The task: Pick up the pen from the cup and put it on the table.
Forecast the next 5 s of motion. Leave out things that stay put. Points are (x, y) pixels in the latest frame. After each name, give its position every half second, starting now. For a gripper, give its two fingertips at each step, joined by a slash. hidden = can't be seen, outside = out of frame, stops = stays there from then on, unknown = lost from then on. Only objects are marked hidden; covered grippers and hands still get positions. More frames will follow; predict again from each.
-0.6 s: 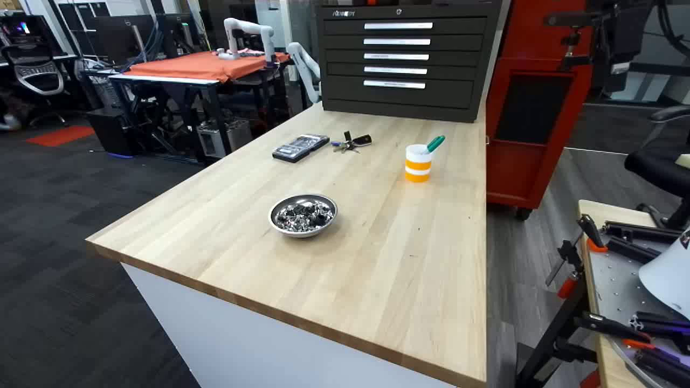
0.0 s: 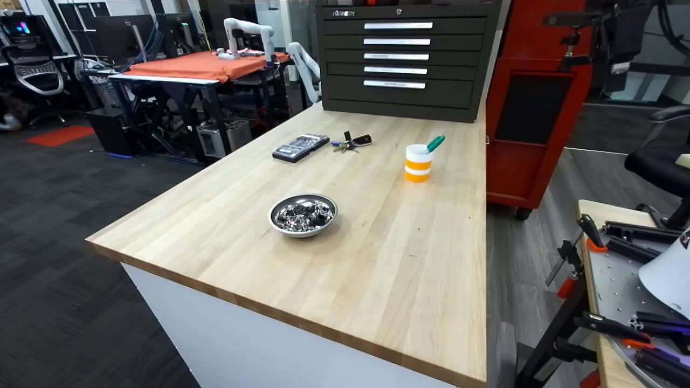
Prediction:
robot gripper: (615, 88)/(610, 83) (573, 101)/(569, 93) (531, 114)/(528, 104) (490, 126)/(488, 113) (469, 125)/(470, 112) (452, 127)/(455, 113) (450, 137)/(452, 122) (447, 146)/(449, 131) (443, 150)/(446, 135) (438, 150)/(441, 137) (436, 148)/(438, 141)

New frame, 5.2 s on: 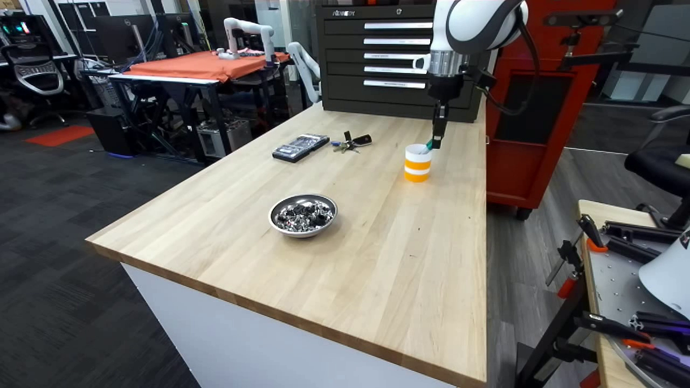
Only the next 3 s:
gray pen with green cap: (424, 153) (430, 138) (430, 124) (419, 124) (400, 146) (387, 174) (388, 190)
robot gripper: (436, 148)/(438, 142) (444, 131)/(445, 126) (446, 114)/(447, 110) (435, 114)/(436, 110) (414, 138)/(415, 134) (399, 168)/(400, 164) (399, 184)/(401, 180)

